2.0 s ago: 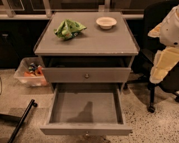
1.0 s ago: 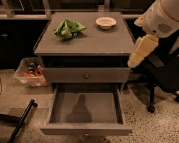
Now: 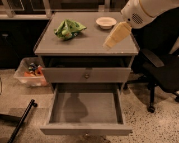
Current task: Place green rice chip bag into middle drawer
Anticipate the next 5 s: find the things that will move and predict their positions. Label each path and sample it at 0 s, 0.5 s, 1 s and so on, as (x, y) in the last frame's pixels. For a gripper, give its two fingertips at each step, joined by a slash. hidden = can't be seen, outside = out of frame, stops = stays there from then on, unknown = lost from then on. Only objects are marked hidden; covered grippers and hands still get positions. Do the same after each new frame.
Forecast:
robot gripper: (105, 48)/(121, 13) (92, 45)/(111, 16) (74, 40)/(93, 19) (60, 34)/(78, 19) (53, 29)/(70, 18) (53, 29)/(70, 19) (50, 29)/(67, 20) (49, 31)/(66, 22) (48, 34)/(65, 23) (50, 36)/(67, 25) (54, 36)/(68, 27)

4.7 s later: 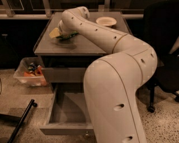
green rice chip bag: (69, 30) (69, 30) (74, 30) (79, 29) (83, 33) (79, 45) (76, 50) (72, 54) (67, 61) (74, 76) (83, 89)
robot gripper: (50, 36)/(68, 26) (56, 36)/(68, 28) (63, 34)/(72, 28) (68, 33)/(77, 28) (72, 39)/(83, 32) (68, 55)/(84, 44) (65, 61)/(83, 48) (62, 65)/(79, 51) (58, 73)/(74, 57) (70, 88)/(83, 71) (80, 99)/(92, 84)

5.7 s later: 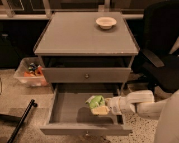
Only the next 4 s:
green rice chip bag: (96, 103) (102, 108) (104, 110) (103, 108) (100, 108) (92, 105) (86, 103) (85, 102) (84, 101)
robot gripper: (92, 111)/(103, 101) (96, 114)/(106, 105) (97, 114)/(106, 106) (96, 112)/(104, 105) (93, 111)/(101, 105) (84, 108)/(93, 102) (79, 106)/(88, 100) (79, 105)/(88, 99) (79, 104)/(87, 98)

